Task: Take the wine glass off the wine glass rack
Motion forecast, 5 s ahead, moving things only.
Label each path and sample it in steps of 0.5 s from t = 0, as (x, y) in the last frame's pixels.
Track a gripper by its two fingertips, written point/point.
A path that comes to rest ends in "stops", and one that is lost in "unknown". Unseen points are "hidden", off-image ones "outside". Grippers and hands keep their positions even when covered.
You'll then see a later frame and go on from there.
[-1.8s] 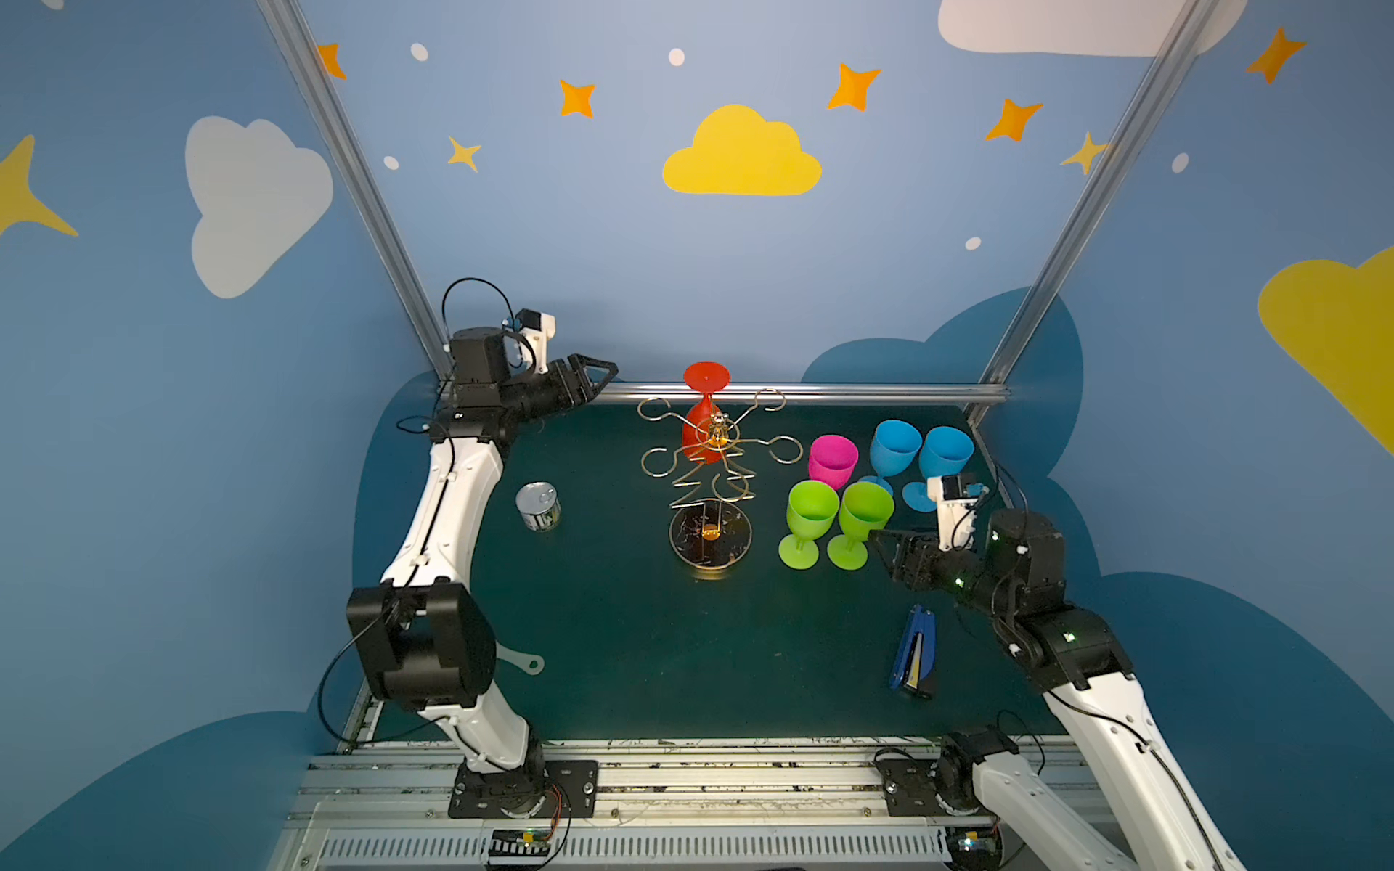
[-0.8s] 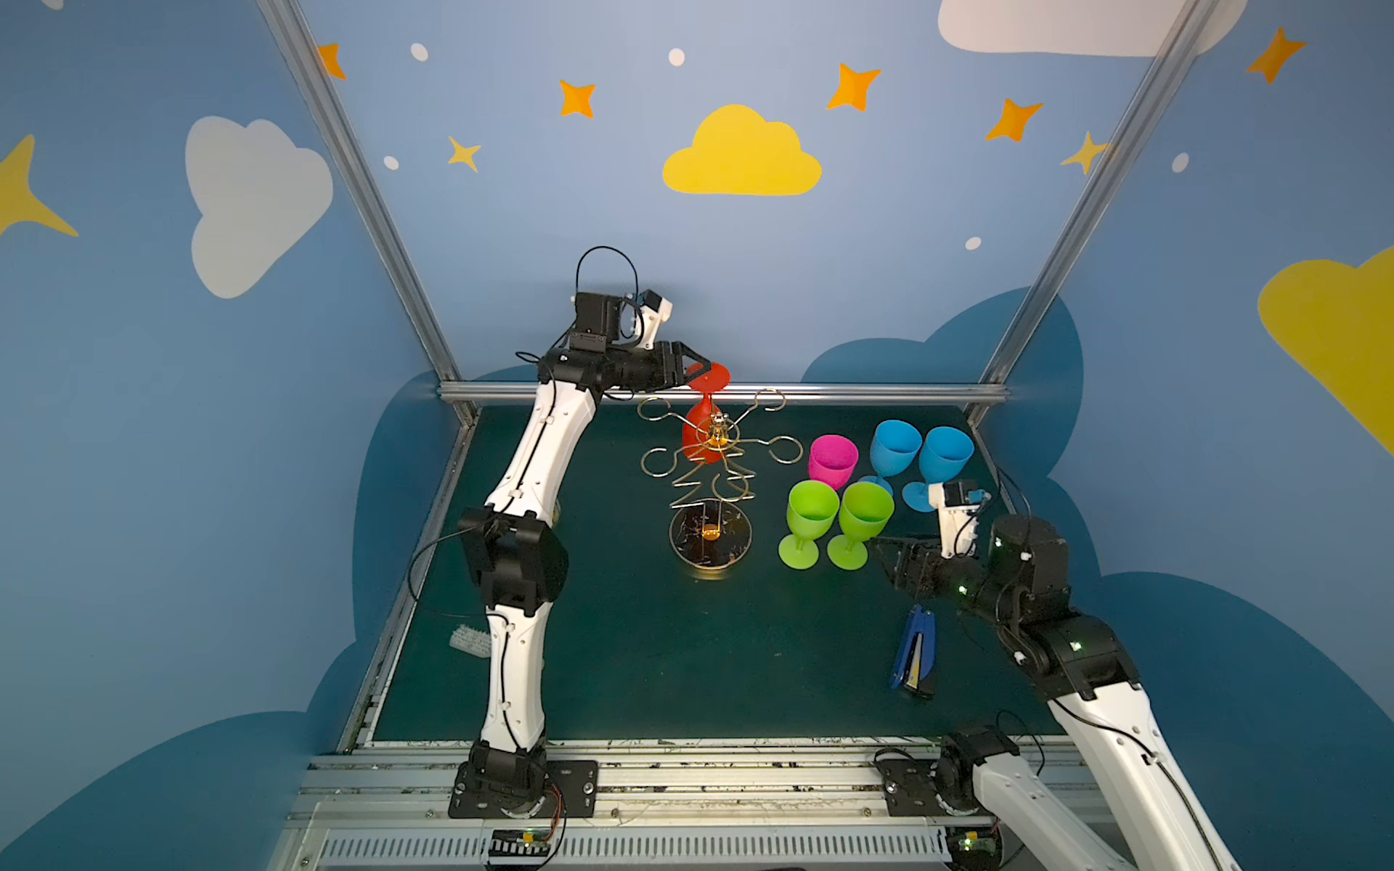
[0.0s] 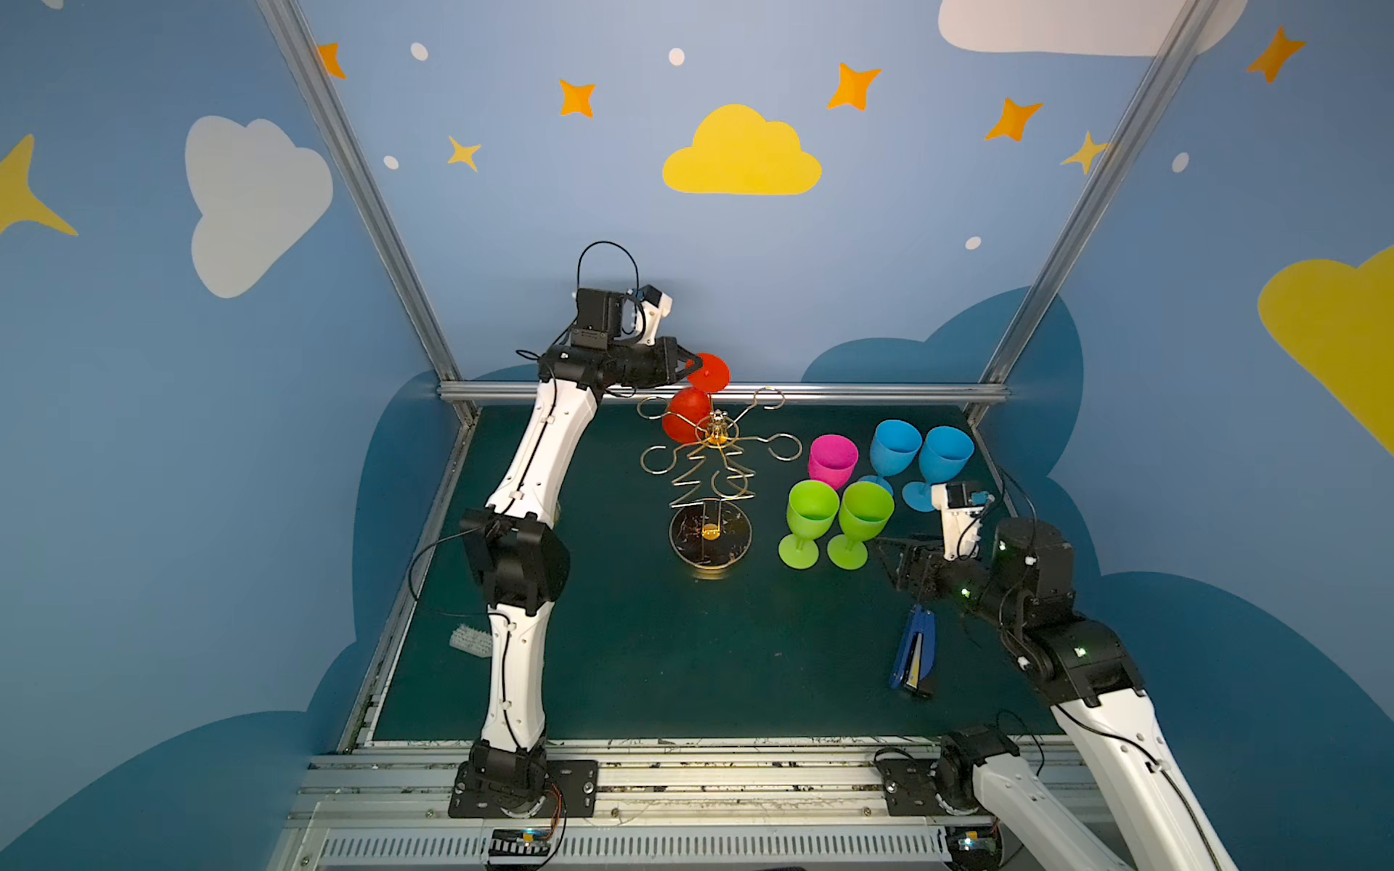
red plastic wine glass: (693, 405) (691, 398) (694, 401) (695, 403) (697, 403) (699, 403) (703, 408) (709, 410) (715, 396) (711, 356) (686, 316)
left gripper: (701, 359)/(699, 366) (703, 358)/(701, 364) (703, 361)/(700, 365) (701, 364)/(699, 368) (701, 361)/(699, 366) (706, 364)/(704, 368) (711, 370)/(708, 376) (717, 372)/(714, 378) (719, 355)/(717, 360) (704, 314)/(702, 319) (661, 275)/(659, 282)
right gripper: (876, 540)/(882, 555) (877, 542)/(883, 557) (878, 542)/(884, 557) (880, 544)/(886, 560) (878, 544)/(886, 560) (878, 544)/(886, 560) (878, 544)/(886, 560) (878, 544)/(886, 560) (879, 545)/(887, 560) (890, 544)/(897, 561) (899, 524)/(905, 552)

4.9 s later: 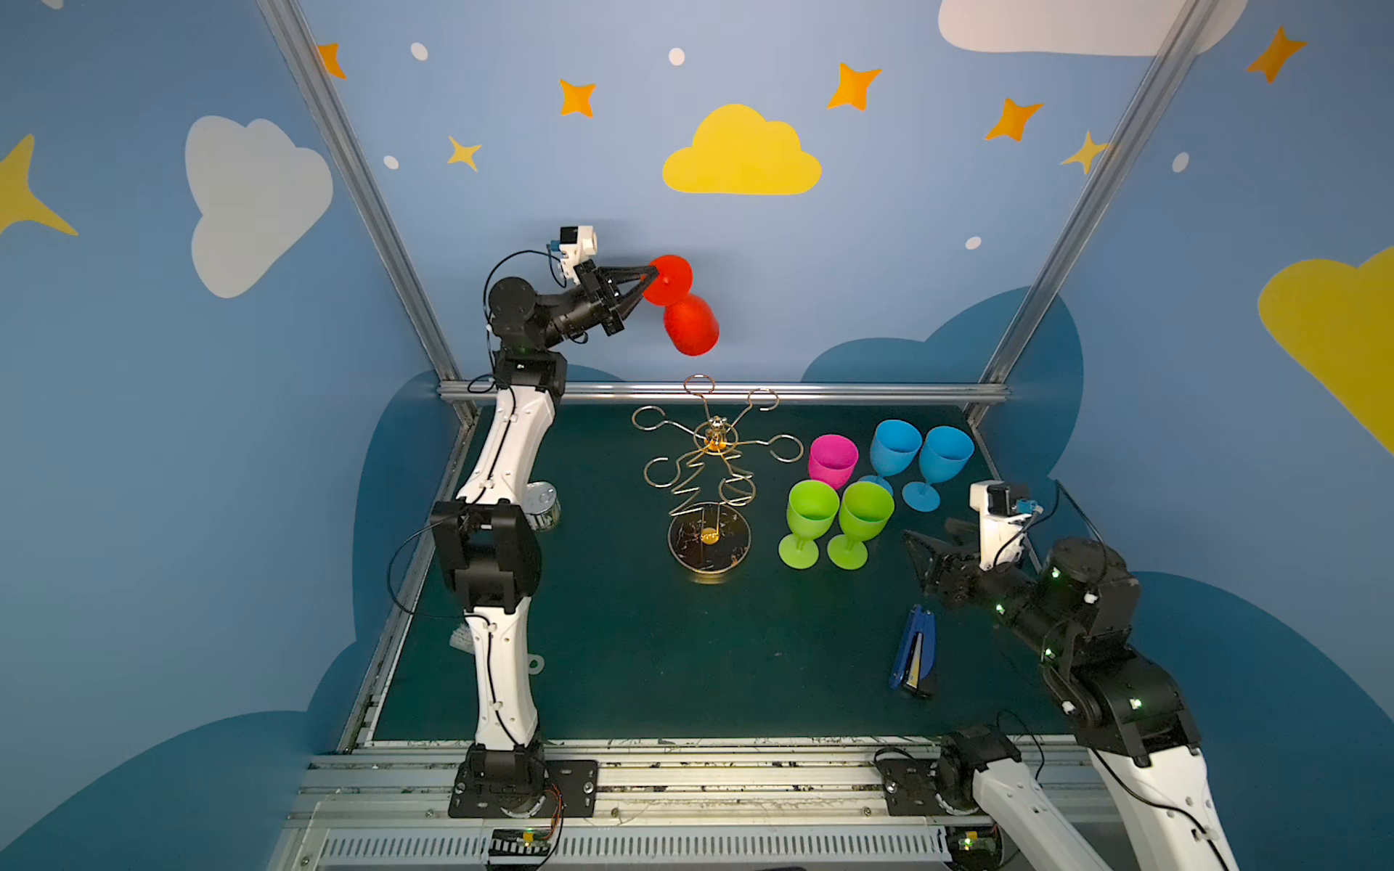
red plastic wine glass: (684, 311) (700, 348) (717, 385) (711, 428) (708, 449) (710, 453) (721, 458) (749, 475) (759, 491) (737, 507) (729, 521)
left gripper: (660, 270)/(658, 277) (670, 308)/(668, 316) (680, 346)/(677, 355) (675, 397)/(673, 405) (673, 420)/(670, 429) (675, 425)/(673, 433) (672, 418)/(669, 430) (658, 418)/(673, 446) (666, 428)/(693, 481) (682, 446)/(696, 477) (685, 454)/(692, 462)
right gripper: (904, 531)/(913, 557) (869, 477)/(857, 520) (834, 422)/(802, 483) (775, 410)/(753, 481) (733, 422)/(712, 488) (717, 436)/(694, 493) (725, 445)/(699, 495) (752, 470)/(726, 506) (763, 496)/(739, 519) (740, 514)/(718, 534) (734, 524)/(709, 544)

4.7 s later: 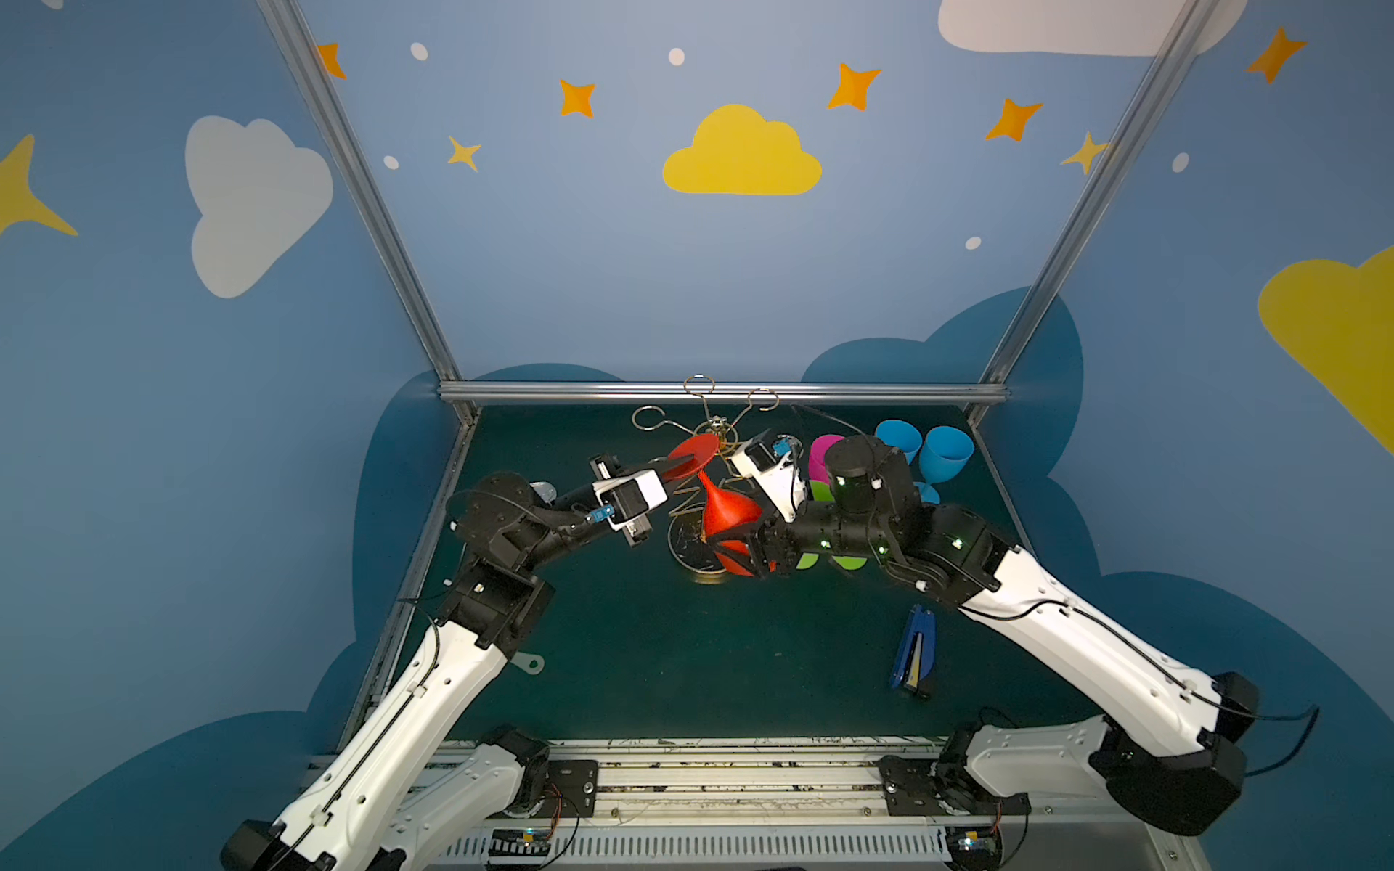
red plastic wine glass: (728, 516) (728, 519) (724, 507) (727, 517) (742, 514) (780, 534) (827, 581) (830, 600) (817, 593) (808, 585) (800, 577)
left gripper: (686, 455)/(695, 470) (679, 453)/(685, 459) (660, 451)/(665, 457) (662, 456)/(666, 463) (642, 448)/(674, 471) (604, 449)/(652, 484) (572, 473)/(588, 493) (555, 485)/(560, 500) stops
right gripper: (730, 523)/(708, 542) (752, 521)/(726, 546) (813, 507)/(785, 554) (783, 501)/(772, 548) (797, 527)/(791, 538) (834, 546)/(827, 554) (870, 582)/(864, 588) (854, 586)/(847, 592) (828, 573)/(821, 580) (812, 564)/(806, 570) (801, 554)/(795, 561)

